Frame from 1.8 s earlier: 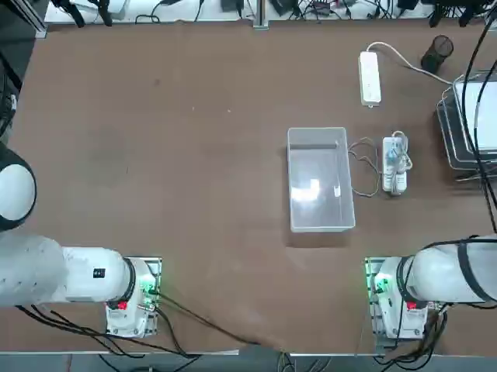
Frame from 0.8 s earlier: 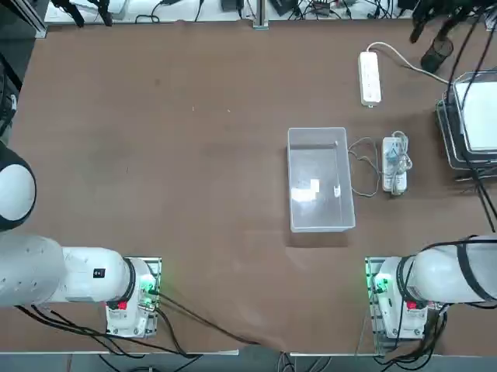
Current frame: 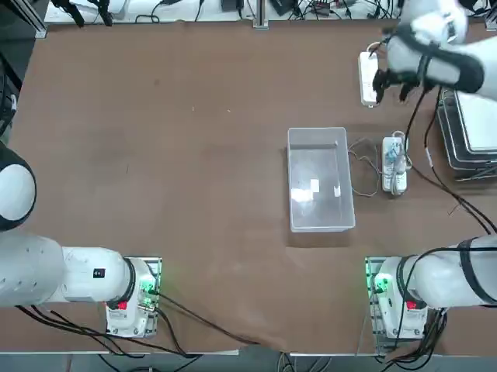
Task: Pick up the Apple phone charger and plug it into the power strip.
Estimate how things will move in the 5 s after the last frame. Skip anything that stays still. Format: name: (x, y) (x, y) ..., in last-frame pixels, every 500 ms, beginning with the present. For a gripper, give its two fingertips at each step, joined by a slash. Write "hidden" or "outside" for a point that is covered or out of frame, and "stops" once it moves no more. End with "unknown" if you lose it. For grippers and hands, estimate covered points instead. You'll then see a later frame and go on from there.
blue phone charger with white cable: (391, 153) (391, 153) (391, 153) (391, 153) (391, 153) (391, 153) (391, 153) (391, 153) (392, 153) (392, 151) (390, 123)
right gripper: (378, 102)/(402, 101) (378, 139)/(401, 138) (380, 146)/(403, 146) (381, 151)/(403, 151) (382, 153)/(402, 153) (385, 155)/(399, 155) (386, 155)/(397, 155) (386, 155)/(397, 155) (386, 153)/(397, 154) (387, 150)/(398, 151) (383, 122)/(395, 123)

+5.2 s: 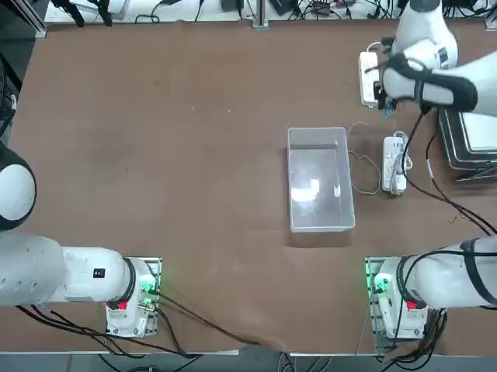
blue phone charger with white cable: (388, 109) (378, 88) (374, 82) (375, 83) (374, 84) (374, 86) (373, 87) stops
right gripper: (381, 109)/(394, 109) (372, 88)/(384, 89) (369, 81)/(382, 82) (371, 83)/(382, 83) (369, 84)/(381, 84) (369, 85)/(381, 85) (368, 86)/(380, 86) stops

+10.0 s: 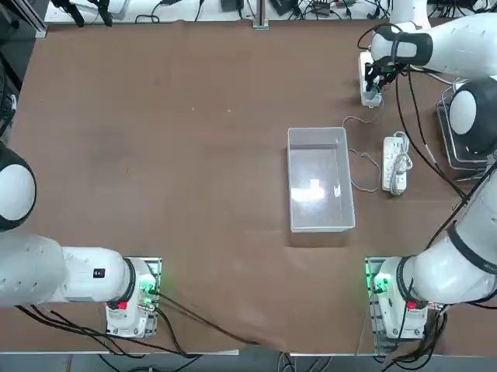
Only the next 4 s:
right gripper: (368, 91)/(379, 90) (368, 91)/(379, 90) (367, 88)/(381, 89) (366, 84)/(384, 86) (375, 69)/(396, 70) (388, 50)/(412, 50) (401, 31)/(427, 29) (411, 30)/(438, 28) (419, 29)/(447, 26)

